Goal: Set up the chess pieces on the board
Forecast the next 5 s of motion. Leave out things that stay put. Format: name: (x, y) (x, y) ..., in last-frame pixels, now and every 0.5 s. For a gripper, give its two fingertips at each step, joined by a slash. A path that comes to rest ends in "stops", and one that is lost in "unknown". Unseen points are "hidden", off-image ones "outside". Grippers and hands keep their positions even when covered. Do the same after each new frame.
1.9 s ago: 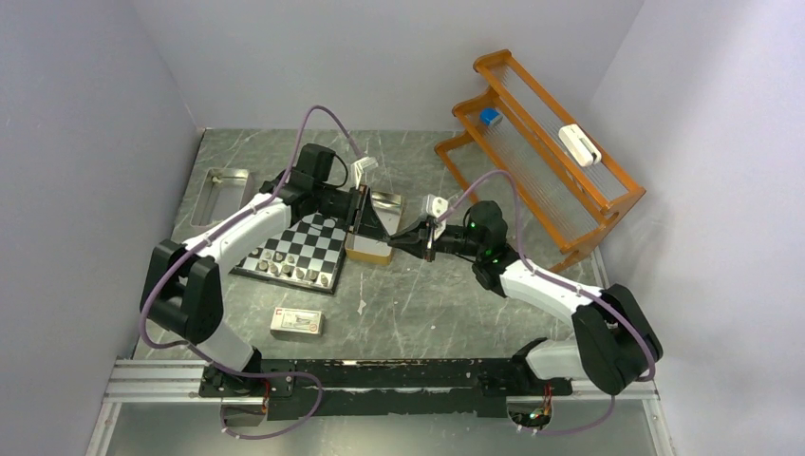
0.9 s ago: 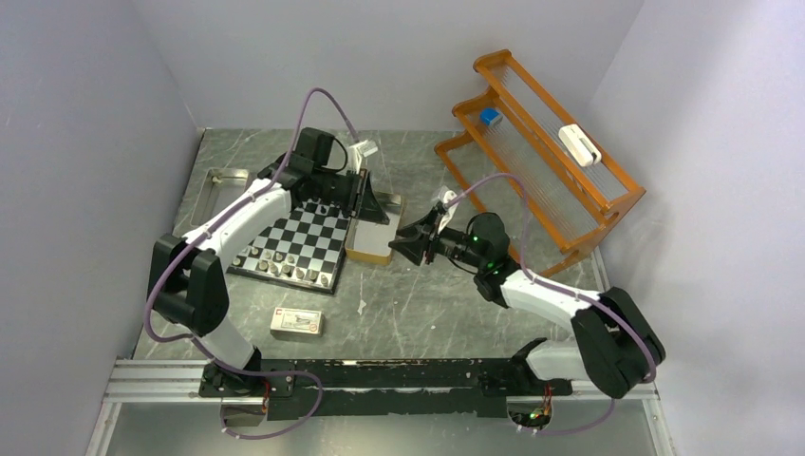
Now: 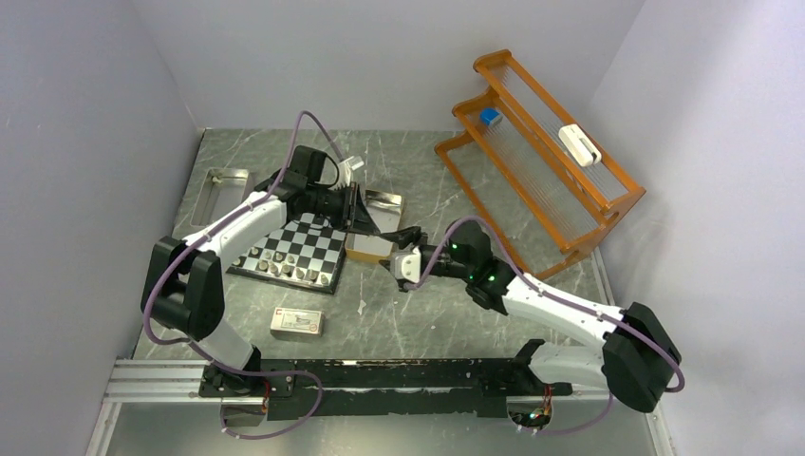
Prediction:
robot's left gripper: (377, 233)/(379, 233) (368, 246)/(369, 246) (367, 263)/(369, 263) (370, 266)/(372, 266) (369, 264)/(371, 264) (369, 263)/(371, 263) (369, 265)/(373, 265) (356, 251)/(367, 250) (266, 168)/(283, 164) (238, 171)/(261, 163) (253, 197)/(274, 190)
robot's right gripper: (378, 261)/(379, 237) (376, 265)/(378, 241) (364, 276)/(361, 258) (360, 287)/(352, 272) (362, 278)/(357, 268) (358, 269)/(358, 268) (359, 272)/(359, 271) (360, 275)/(360, 275) (322, 261)/(322, 260) (295, 244)/(296, 243) (303, 250)/(304, 248)

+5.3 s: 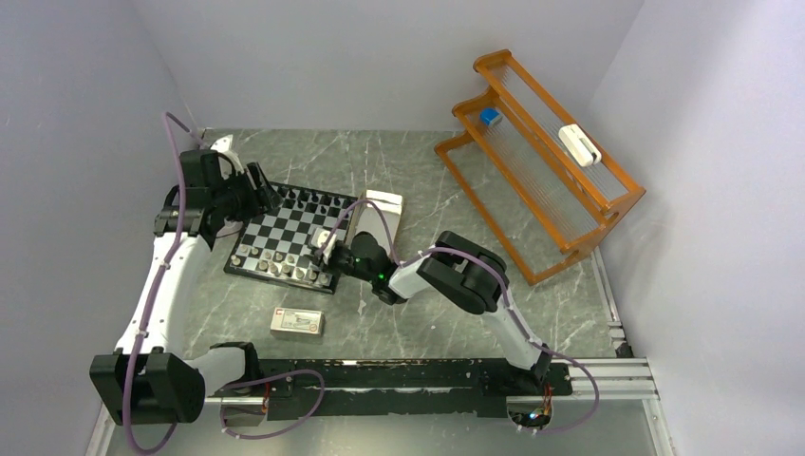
robot's left gripper: (259, 205)/(280, 198) (268, 216)/(284, 212) (299, 238)/(314, 239) (304, 249)/(318, 250) (307, 254)/(320, 254) (315, 252)/(322, 252) (320, 248)/(320, 248) (293, 222)/(294, 222) (233, 238)/(234, 237) (244, 252)/(245, 252) (249, 260)/(249, 260)
robot's right gripper: (304, 254)/(307, 247) (301, 242)/(312, 222) (337, 247)/(361, 212) (364, 253)/(390, 219) (371, 258)/(396, 224) (374, 258)/(401, 224) (375, 257)/(402, 223) (378, 262)/(404, 228) (380, 267)/(405, 232) stops

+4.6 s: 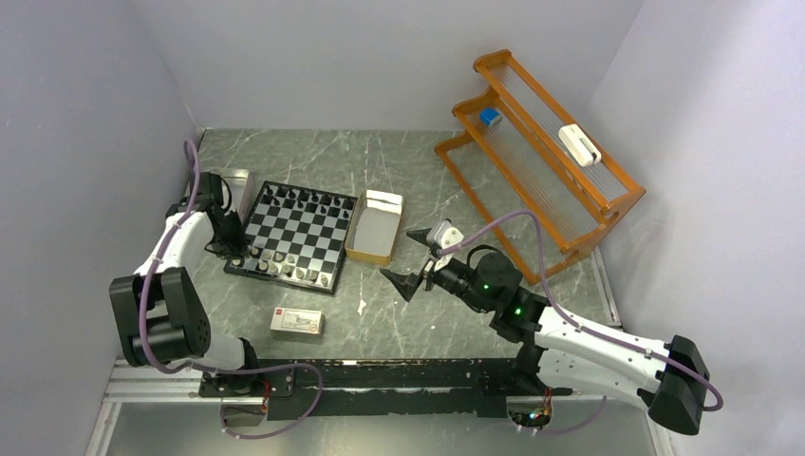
robot's left gripper: (246, 256)/(246, 255) (248, 259)/(249, 259) (249, 260)/(249, 259) (246, 261)/(249, 260) (247, 261)/(249, 260) (248, 260)/(250, 259) (247, 260)/(252, 259) (239, 238)/(245, 236) (212, 191)/(221, 187) (222, 181)/(226, 179) (217, 180)/(222, 177)
robot's right gripper: (381, 267)/(406, 232) (382, 267)/(407, 232) (383, 267)/(409, 231) (383, 267)/(408, 231) (382, 268)/(406, 233) (381, 269)/(405, 234) (381, 269)/(406, 233) (381, 269)/(406, 233) (383, 266)/(409, 232) (380, 259)/(407, 225) (369, 254)/(396, 221)

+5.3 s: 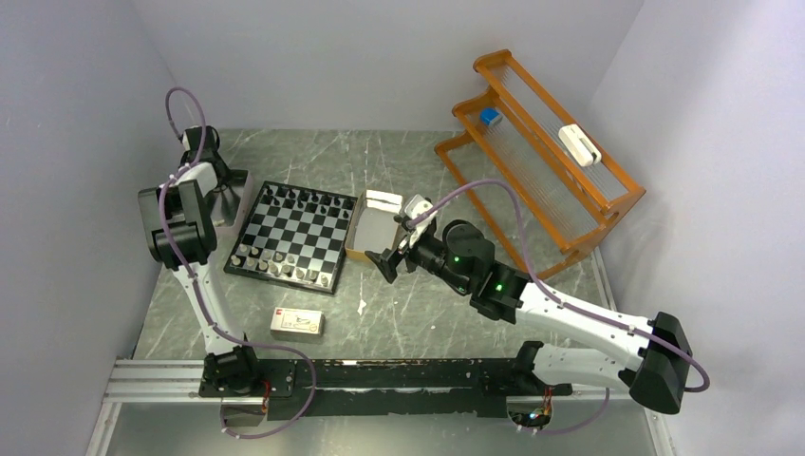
robot's left gripper: (219, 182)/(224, 179) (220, 183)/(225, 180) (219, 182)/(223, 180) (221, 182)/(222, 181) (224, 183)/(224, 183) (227, 198)/(227, 197) (226, 204)/(226, 204) (223, 196)/(224, 196) (241, 187)/(242, 186) (293, 226)/(294, 225) (303, 243)/(304, 243)
robot's right gripper: (366, 250)/(393, 217) (367, 250)/(394, 217) (368, 248)/(396, 215) (371, 249)/(399, 216) (374, 252)/(403, 220) (383, 253)/(412, 220) (386, 252)/(416, 220) (386, 253)/(416, 222) (387, 249)/(418, 222) (375, 241)/(404, 225) (349, 230)/(349, 230)

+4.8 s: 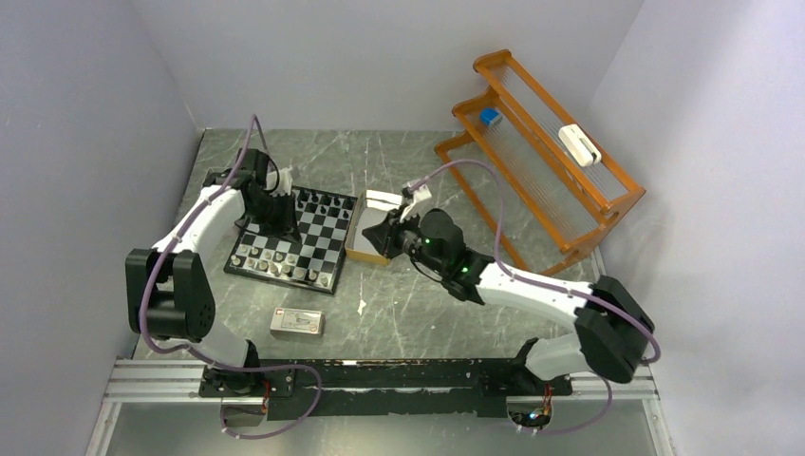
robot's left gripper: (301, 241)/(301, 240) (304, 254)/(305, 254) (305, 255)/(306, 255) (307, 255)/(308, 255) (309, 255)/(309, 255) (308, 258)/(308, 258) (308, 258)/(308, 258) (308, 256)/(308, 256) (308, 257)/(309, 257) (309, 252)/(309, 252) (308, 250)/(308, 250)
robot's right gripper: (363, 230)/(366, 229) (323, 235)/(323, 235) (310, 246)/(310, 245) (305, 246)/(306, 246) (307, 248)/(307, 248) (307, 253)/(307, 253) (307, 253)/(307, 253) (307, 253)/(308, 253) (308, 254)/(308, 254) (310, 244)/(310, 244) (304, 238)/(304, 238)

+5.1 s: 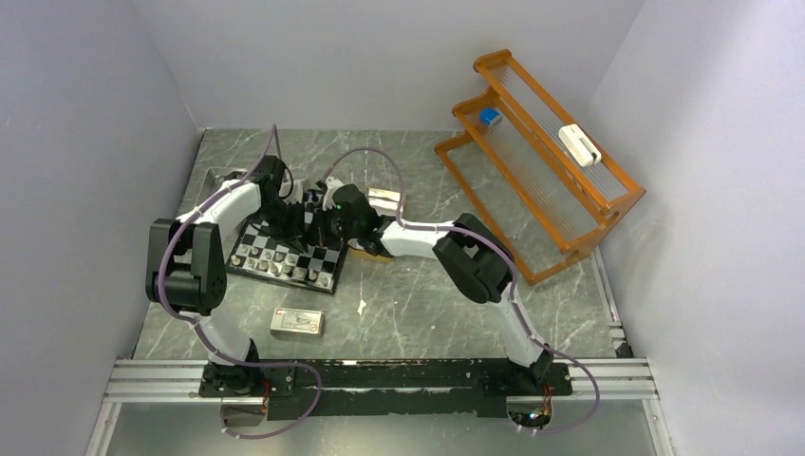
robot's right gripper: (303, 239)/(303, 239) (301, 252)/(301, 252) (302, 256)/(302, 255) (308, 239)/(309, 239) (322, 212)/(331, 209) (331, 211)/(359, 200) (336, 209)/(364, 198) stops

